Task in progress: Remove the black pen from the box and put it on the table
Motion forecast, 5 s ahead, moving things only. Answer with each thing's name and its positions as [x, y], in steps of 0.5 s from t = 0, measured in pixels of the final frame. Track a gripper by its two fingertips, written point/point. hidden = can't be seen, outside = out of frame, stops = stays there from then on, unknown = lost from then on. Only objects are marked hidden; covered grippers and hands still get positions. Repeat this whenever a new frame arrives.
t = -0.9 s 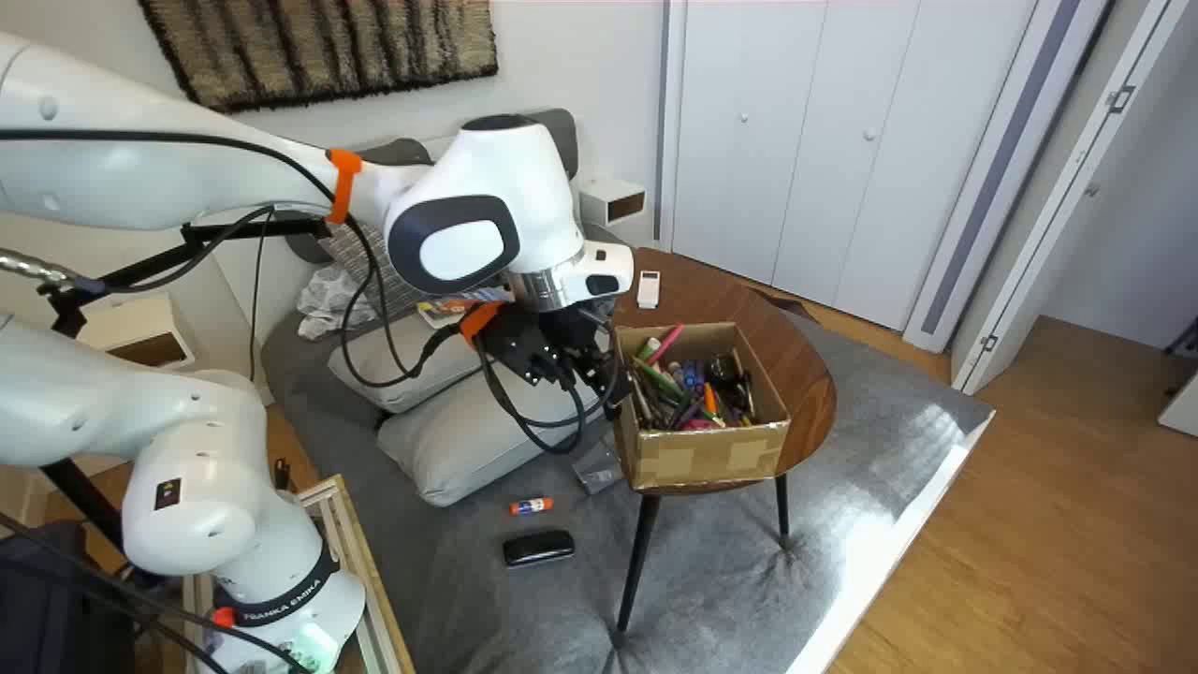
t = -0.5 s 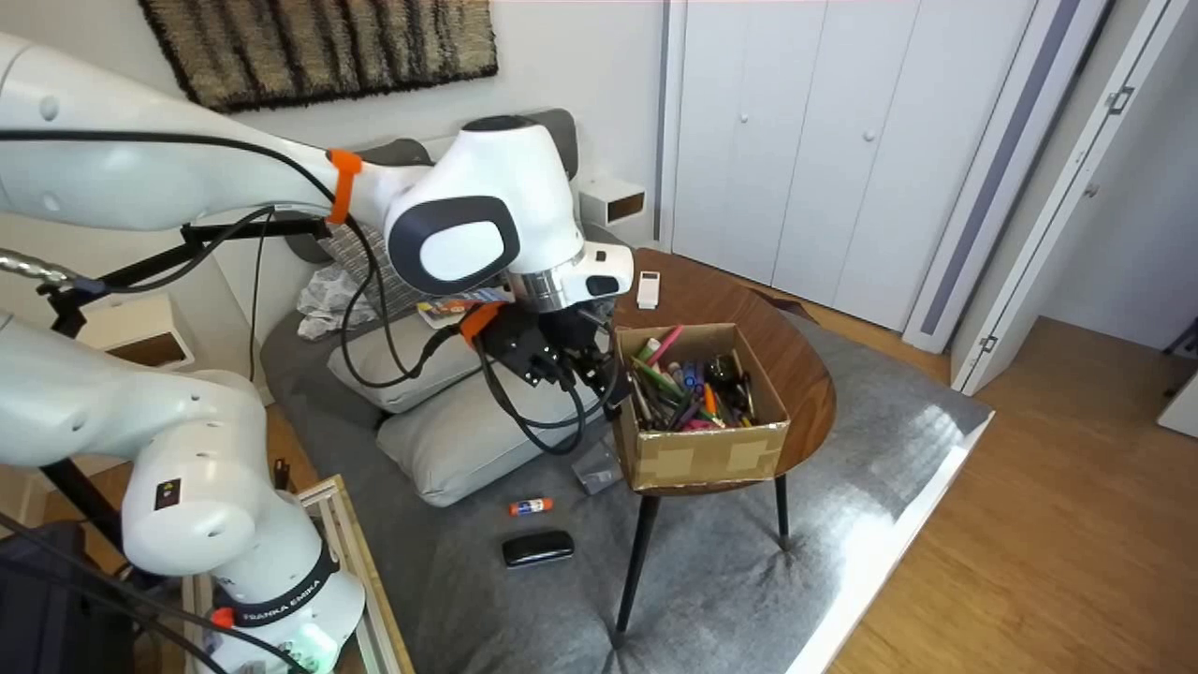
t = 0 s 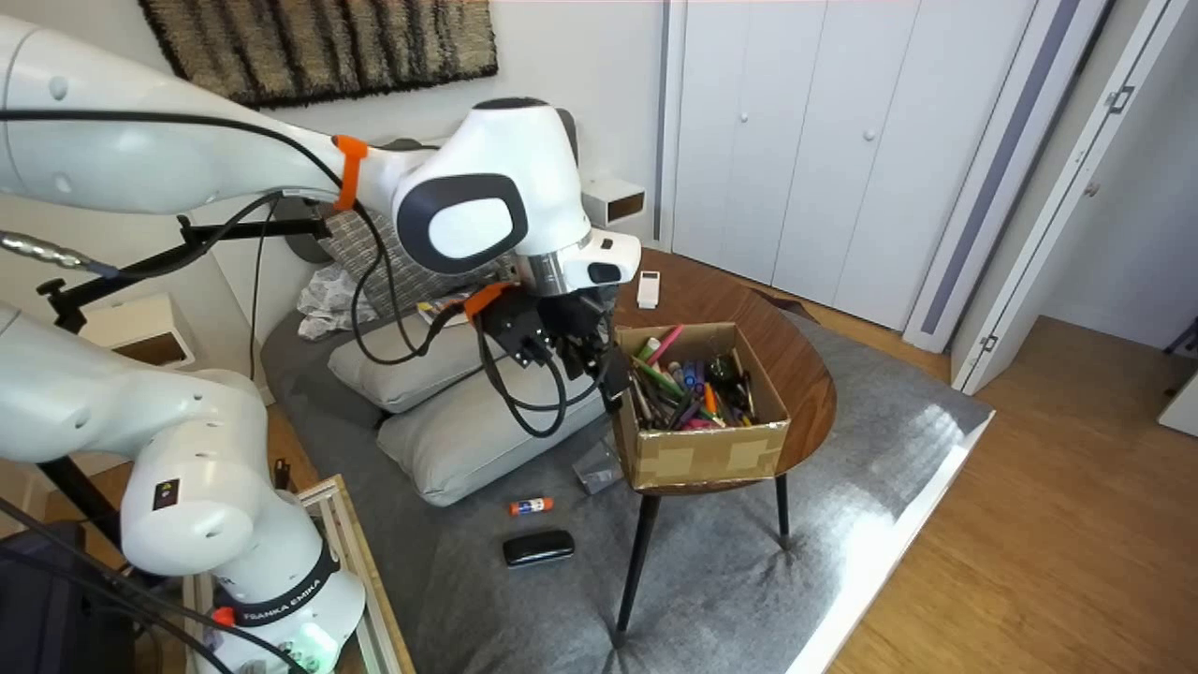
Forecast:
gripper: [615, 409]/[580, 380] [644, 361]/[625, 332] [692, 386]/[691, 358] [709, 397]/[718, 377] [721, 409]/[728, 397] [736, 420]/[737, 418] [737, 429]/[739, 426] [739, 431]/[742, 426] [742, 434]/[743, 431] [745, 436]/[745, 435] [748, 407]/[749, 406]

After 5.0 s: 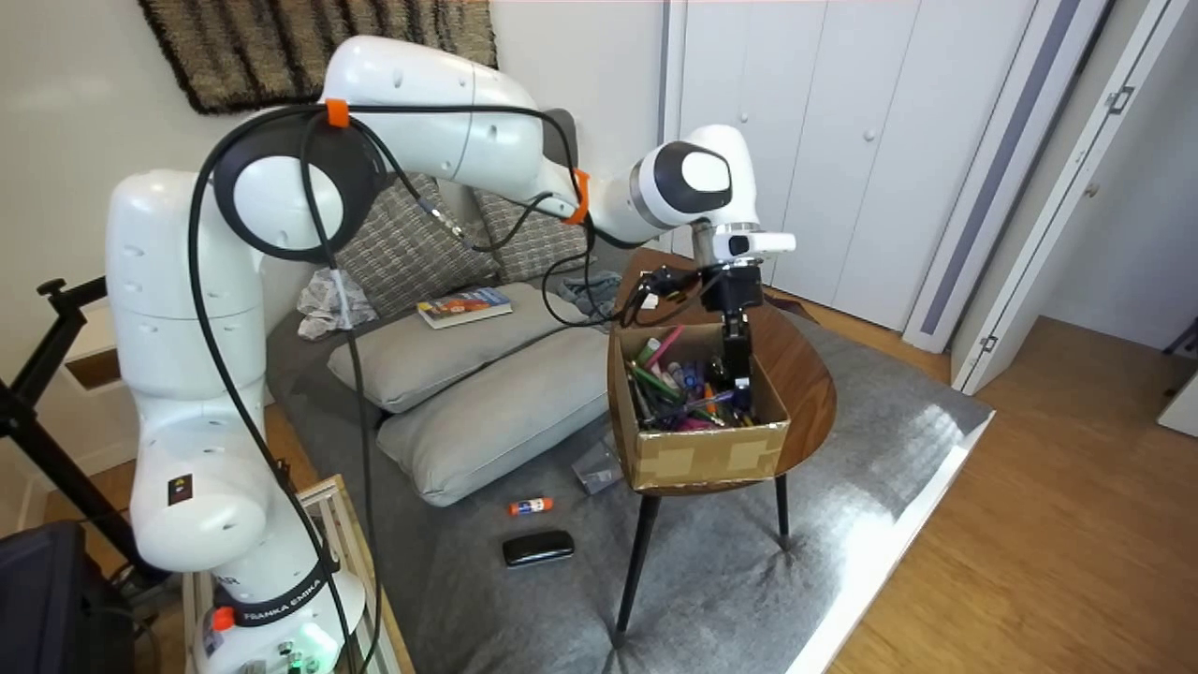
dark pen: [706, 403] [695, 369] [682, 346] [669, 324] [674, 296] [680, 268] [686, 285] [691, 313] hidden hidden hidden
gripper: [748, 407]/[749, 406] [746, 371]/[747, 369] [715, 338]/[718, 335] [713, 332]/[716, 329] [721, 318]/[723, 315] [722, 262]/[722, 259] [729, 284]/[729, 281] [729, 316]/[729, 313] [730, 328]/[731, 322] [733, 308]/[734, 294] [725, 276]/[727, 267]

